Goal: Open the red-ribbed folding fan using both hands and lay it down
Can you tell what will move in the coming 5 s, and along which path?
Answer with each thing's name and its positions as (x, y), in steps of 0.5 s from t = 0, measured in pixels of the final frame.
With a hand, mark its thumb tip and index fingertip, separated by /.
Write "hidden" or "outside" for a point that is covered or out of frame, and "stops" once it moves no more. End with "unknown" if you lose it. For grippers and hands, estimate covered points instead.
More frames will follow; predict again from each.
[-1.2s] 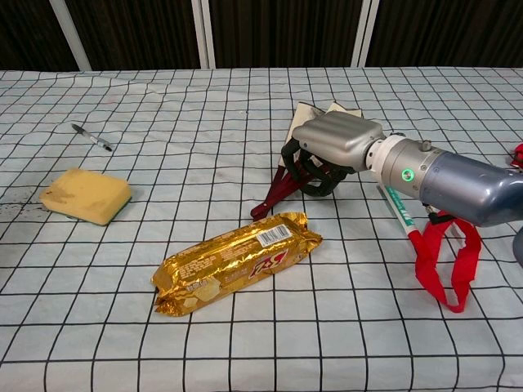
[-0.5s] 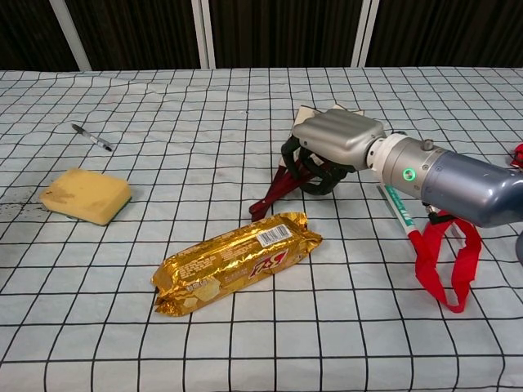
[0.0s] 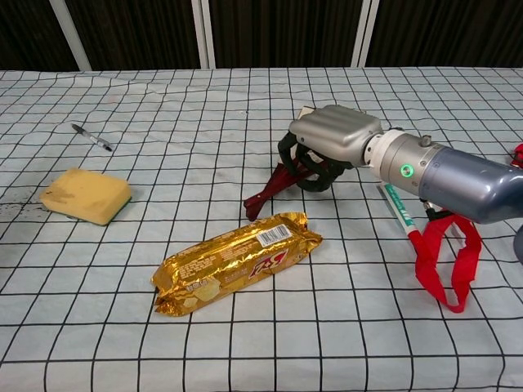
red-ribbed folding fan: (305, 153) (280, 125) (249, 99) (230, 90) (226, 77) (223, 56) (212, 37) (198, 29) (186, 29) (194, 25) (241, 29)
left robot hand: outside outside outside (67, 105)/(78, 38) (87, 107)/(93, 43) (114, 98)/(115, 40) (137, 85)/(135, 36) (155, 81)/(149, 47) (159, 66)/(147, 49) (133, 45)/(122, 30) (125, 32)/(114, 18)
right robot hand: (299, 183)/(293, 171) (275, 130)/(269, 120) (261, 82)/(249, 67) (243, 43)/(231, 25) outside outside outside outside outside outside outside

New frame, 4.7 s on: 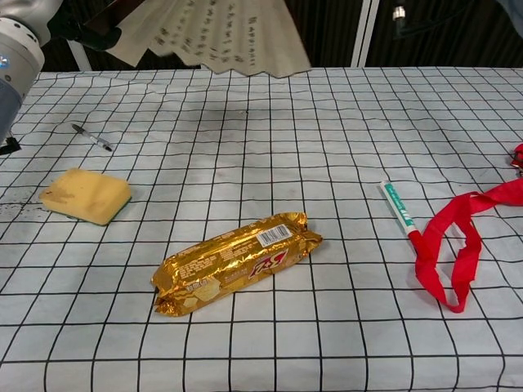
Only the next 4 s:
red-ribbed folding fan: (208, 20) (270, 37) (312, 50) (332, 64) (339, 82) (343, 119) (340, 167) stops
left robot hand: (119, 31)/(109, 18) (130, 32)/(119, 18) (146, 40)/(137, 23) (151, 64)/(144, 47) (144, 90)/(138, 78) (141, 108)/(133, 103) (137, 123)/(130, 114) (79, 131)/(82, 66) outside
right robot hand: outside outside (394, 7)/(384, 0) (405, 29)/(400, 14) (418, 57)/(419, 42) (430, 99)/(423, 84) (449, 166)/(422, 74) outside outside

